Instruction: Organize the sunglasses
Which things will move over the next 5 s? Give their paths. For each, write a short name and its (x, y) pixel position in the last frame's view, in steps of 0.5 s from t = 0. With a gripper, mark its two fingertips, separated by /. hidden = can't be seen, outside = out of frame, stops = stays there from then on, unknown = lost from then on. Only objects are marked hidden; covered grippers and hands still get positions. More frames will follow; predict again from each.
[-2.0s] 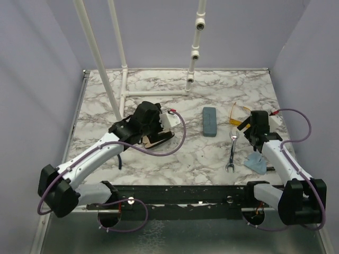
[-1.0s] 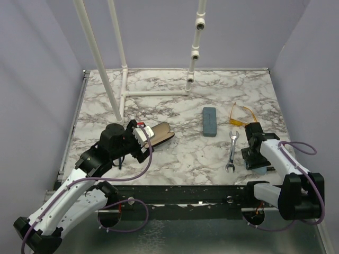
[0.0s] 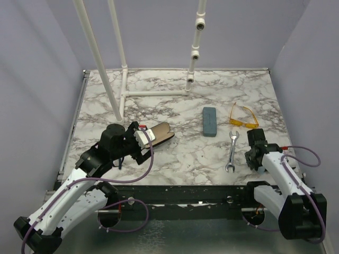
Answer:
open glasses case with tan lining: (158, 135) (158, 135) (158, 135) (159, 132) (159, 129) (158, 125) (157, 122) stops
light blue cleaning cloth: (258, 164) hidden (216, 107) (215, 109) hidden hidden hidden (171, 160) (170, 161) (169, 161) (168, 151)
robot's left gripper: (144, 134)/(153, 151) (146, 138)/(151, 155) (156, 141)/(158, 155) (159, 141)/(159, 146) (156, 134)/(156, 135) (155, 129)/(154, 138) (142, 125)/(143, 137) (139, 141)/(138, 155) (146, 149)/(145, 162) (148, 146)/(149, 161) (150, 144)/(152, 160)
robot's right gripper: (250, 162)/(250, 163) (249, 131)/(249, 131) (219, 108)/(219, 108) (212, 108)/(213, 108) (208, 113)/(208, 113) (201, 118)/(201, 118) (173, 150)/(173, 150) (180, 165)/(185, 162) (179, 176)/(186, 169) (173, 172)/(174, 170) (170, 149)/(170, 149)

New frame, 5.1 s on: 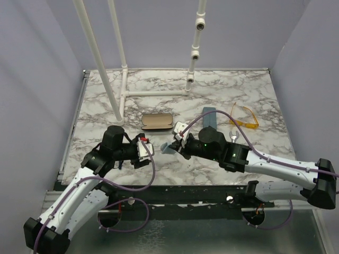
light blue cleaning cloth: (168, 149) (167, 143) (165, 138) (164, 132) (166, 143) (172, 155) (172, 158) stops
robot's left gripper: (151, 144)/(153, 160) (154, 139)/(158, 150) (158, 136)/(160, 141) (159, 139)/(159, 139) (158, 144)/(158, 144) (161, 156)/(161, 156) (161, 156)/(161, 156) (166, 154)/(166, 154) stops
robot's right gripper: (169, 146)/(169, 146) (165, 131)/(165, 131) (164, 127)/(164, 127) (169, 123)/(169, 123) (175, 147)/(175, 147) (179, 158)/(180, 157) (183, 162)/(191, 157) (180, 169)/(186, 157) (177, 162)/(182, 154) (179, 159)/(183, 153) (178, 156)/(183, 150)

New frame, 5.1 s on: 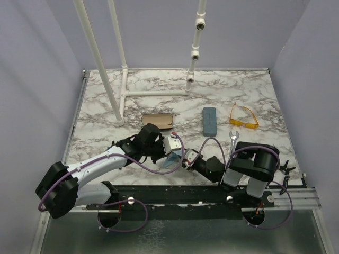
light blue cleaning cloth: (172, 159) (172, 159) (172, 158) hidden hidden (167, 153) (163, 162) (159, 172) (160, 173) (162, 172) (163, 171)
robot's left gripper: (168, 155)/(168, 155) (168, 155)/(168, 155) (167, 154)/(167, 154) (162, 141)/(162, 141) (157, 131)/(157, 131) (153, 151)/(153, 151) (149, 172)/(149, 172) (143, 175)/(143, 175) (151, 171)/(151, 171) (150, 165)/(150, 165) (150, 165)/(150, 165)
robot's right gripper: (178, 155)/(182, 148) (178, 153)/(180, 150) (179, 146)/(179, 146) (181, 139)/(181, 138) (180, 135)/(180, 135) (178, 155)/(178, 155) (177, 175)/(177, 175) (177, 179)/(177, 179) (175, 174)/(175, 174) (176, 167)/(176, 167) (175, 168)/(176, 165)

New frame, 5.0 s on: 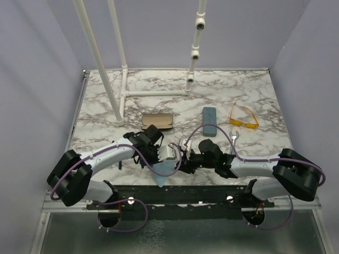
light blue cleaning cloth: (163, 171) (160, 170) (161, 169) (161, 169) (161, 169) (160, 170) (159, 170) (163, 166) (167, 161) (169, 159) (169, 158)
robot's left gripper: (150, 165)/(150, 165) (144, 166)/(144, 166) (150, 163)/(150, 163) (149, 163)/(149, 163) (150, 163)/(150, 163) (150, 164)/(150, 164) (150, 164)/(150, 164) (151, 165)/(151, 165) (155, 163)/(155, 163) stops
robot's right gripper: (175, 168)/(176, 165) (178, 169)/(179, 164) (176, 168)/(181, 160) (174, 167)/(180, 160) (172, 166)/(177, 159) (170, 170)/(173, 159) (167, 167)/(168, 166) (175, 155)/(175, 155) (181, 156)/(184, 150) (177, 178)/(181, 165) (166, 172)/(171, 160)

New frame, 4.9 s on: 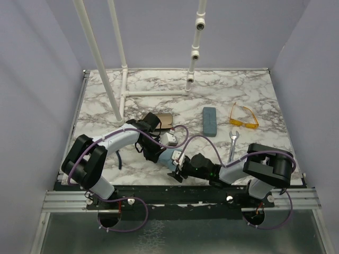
light blue cleaning cloth: (169, 158) (168, 157) (168, 157) (168, 159) (167, 164) (166, 167) (166, 166) (166, 164) stops
robot's left gripper: (157, 162)/(157, 162) (157, 160)/(157, 160) (157, 160)/(157, 160) (157, 160)/(157, 160) (155, 162)/(155, 162) (152, 172)/(152, 172) (151, 170)/(151, 170) (153, 165)/(153, 165) (153, 162)/(153, 162) stops
robot's right gripper: (167, 173)/(172, 161) (168, 168)/(171, 160) (172, 166)/(173, 162) (174, 166)/(175, 164) (176, 167)/(176, 167) (177, 178)/(177, 177) (176, 172)/(176, 172) (176, 165)/(176, 165) (177, 162)/(177, 162) stops

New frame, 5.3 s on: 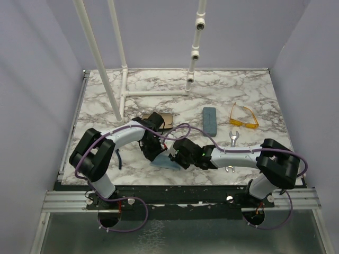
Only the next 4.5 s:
light blue cleaning cloth: (166, 161) (165, 162) (165, 162) (164, 162) (164, 162) (164, 162) (164, 162) (165, 160) (165, 152) hidden
robot's left gripper: (153, 159)/(153, 161) (150, 150)/(152, 157) (150, 161)/(147, 170) (152, 159)/(150, 168) (156, 160)/(154, 168) (157, 160)/(155, 168) (156, 162)/(155, 166) (153, 163)/(153, 163) (151, 154)/(151, 154) (150, 132)/(150, 132)
robot's right gripper: (177, 161)/(178, 160) (177, 158)/(182, 150) (176, 172)/(180, 161) (175, 173)/(177, 166) (177, 167)/(177, 167) (175, 166)/(175, 166) (176, 165)/(176, 165) (176, 165)/(176, 164) (173, 153)/(173, 153) (171, 130)/(171, 130)

